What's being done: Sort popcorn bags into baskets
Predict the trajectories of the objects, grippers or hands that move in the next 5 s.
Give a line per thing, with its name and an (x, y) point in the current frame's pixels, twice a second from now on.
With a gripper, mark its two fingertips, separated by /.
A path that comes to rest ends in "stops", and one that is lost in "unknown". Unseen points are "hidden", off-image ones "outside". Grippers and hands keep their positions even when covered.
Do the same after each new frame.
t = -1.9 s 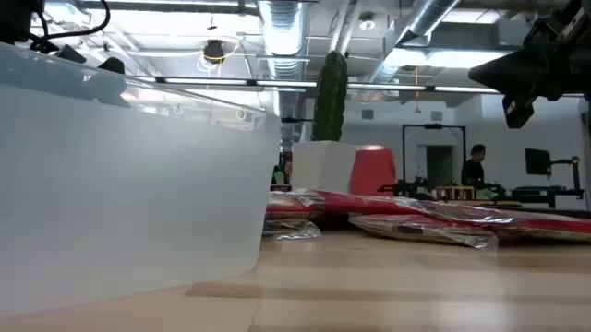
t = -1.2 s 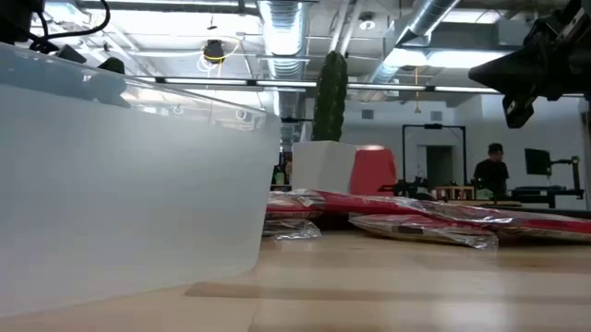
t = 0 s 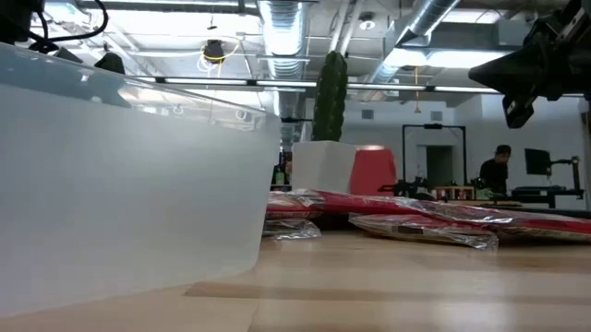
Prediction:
red popcorn bag: hidden hidden hidden hidden hidden hidden hidden hidden (448, 199) (395, 149) (304, 85)
robot's left gripper: (124, 118)/(136, 107) (129, 119)/(140, 106) (158, 82)/(158, 58) (153, 15)/outside outside outside outside outside (200, 22)/outside (209, 54)/(218, 7) (198, 16)/outside
robot's right gripper: (470, 75)/(467, 80) (469, 67)/(466, 73) (472, 32)/(470, 39) (483, 44)/(481, 65) (490, 135)/(510, 142) (473, 160)/(491, 165) (467, 207)/(486, 215) (476, 220)/(485, 226) (470, 206)/(471, 207) (421, 126)/(421, 127) (340, 71)/(340, 72)

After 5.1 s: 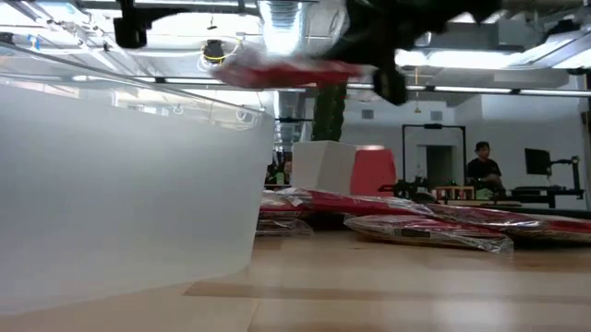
red popcorn bag: (286, 72) (125, 48) (102, 111) (103, 224) (97, 240) stops
red popcorn bag: (353, 204) (353, 204) (353, 204) (353, 204) (353, 204) (353, 204) (353, 204) (366, 207) (371, 204) (314, 136) (197, 34)
red popcorn bag: (515, 223) (515, 223) (515, 223) (515, 223) (515, 223) (515, 223) (515, 223) (515, 223) (530, 224) stops
red popcorn bag: (428, 232) (428, 232) (428, 232) (428, 232) (428, 232) (428, 232) (428, 232) (428, 232) (448, 236) stops
robot's left gripper: (192, 7)/outside outside outside outside (170, 16)/outside (170, 12)/outside (167, 25)/outside (164, 31)/outside stops
robot's right gripper: (315, 60)/(315, 62) (184, 20)/(184, 23) (144, 35)/(142, 38) (155, 30)/(140, 54) (319, 41)/(313, 55) (377, 98)/(364, 110) (342, 182)/(322, 189) (361, 212)/(339, 221) (357, 210)/(356, 210) (296, 112)/(295, 113) outside

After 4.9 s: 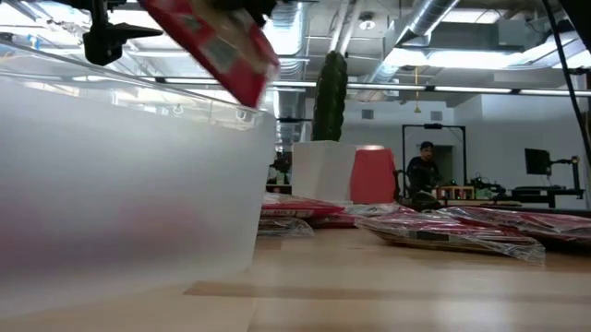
red popcorn bag: (212, 37) (134, 20) (78, 57) hidden hidden hidden hidden hidden hidden hidden hidden
red popcorn bag: (530, 224) (530, 224) (530, 224) (530, 224) (530, 224) (530, 224) (530, 224) (530, 224) (502, 223) (485, 222) (485, 222)
red popcorn bag: (449, 234) (449, 234) (449, 234) (449, 234) (449, 234) (449, 234) (449, 234) (449, 234) (441, 232) (436, 231) (436, 231)
robot's left gripper: (165, 33)/outside outside outside outside (154, 12)/outside (151, 23)/outside (152, 28)/outside (152, 30)/outside stops
robot's right gripper: (216, 3)/(215, 4) outside (102, 22)/(102, 23) (98, 31)/(98, 37) (153, 46)/(155, 68) (402, 102)/(399, 113) outside outside (502, 211)/(570, 231) (449, 183)/(495, 200) (469, 202)/(508, 216)

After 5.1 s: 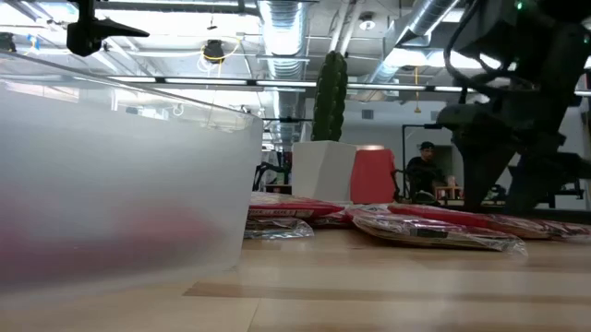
red popcorn bag: (485, 222) (478, 220) (460, 207) (354, 119) (238, 64) (122, 40) (86, 70) (91, 108) (88, 186) (88, 201) (88, 201)
red popcorn bag: (436, 231) (436, 231) (421, 231) (375, 208) (392, 230) stops
robot's left gripper: (152, 35)/outside (152, 35)/outside (152, 35)/outside (152, 35)/outside (150, 35)/outside (150, 36)/outside (145, 45)/(154, 2) (143, 49)/(153, 7) stops
robot's right gripper: (468, 212)/(508, 227) (470, 233)/(496, 243) (471, 210)/(472, 211) (364, 103)/(365, 103) (254, 49)/(254, 50) outside (115, 25)/(114, 25) outside/(104, 2) (209, 39)/(206, 58) (350, 80)/(359, 93) (319, 157)/(337, 173)

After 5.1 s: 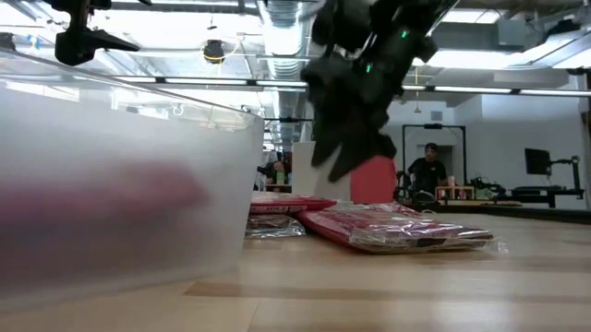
red popcorn bag: (97, 243) (91, 245) (85, 247) stops
red popcorn bag: (272, 202) (263, 199) (254, 196) (210, 135) (165, 74) (75, 16) (38, 29) (28, 41) (42, 69) hidden hidden
robot's left gripper: (142, 49)/(151, 7) (141, 53)/(151, 12) (141, 54)/(152, 14) (141, 54)/(152, 14) (141, 55)/(153, 15) (140, 59)/(152, 20) (139, 59)/(151, 19) (137, 62)/(149, 23) (137, 62)/(149, 23) (137, 62)/(150, 23) (139, 67)/(152, 29)
robot's right gripper: (313, 169)/(331, 185) (284, 198)/(298, 213) (286, 192)/(286, 193) (261, 133)/(261, 133) (226, 49)/(226, 49) outside outside outside (63, 30)/(88, 73) (120, 85)/(140, 118) (174, 101)/(181, 110)

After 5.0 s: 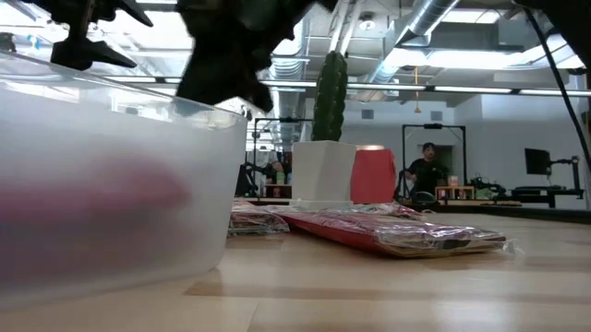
red popcorn bag: (392, 233) (392, 233) (392, 233) (392, 233) (392, 233) (386, 233) (379, 232) (371, 231) (337, 220) stops
robot's left gripper: (139, 67)/(152, 29) (178, 79)/(180, 72) (151, 121)/(151, 121) (103, 151)/(103, 151) (139, 17)/(139, 9) outside (158, 4)/outside (157, 16)/outside (158, 18)/outside (181, 71)/(196, 27) (229, 142)/(245, 103)
robot's right gripper: (174, 101)/(181, 110) outside outside outside (385, 31)/(400, 50) (425, 188)/(457, 203) (389, 238)/(429, 261) (403, 255)/(405, 256) (370, 186)/(371, 186) (354, 155)/(362, 163) (426, 125)/(463, 166)

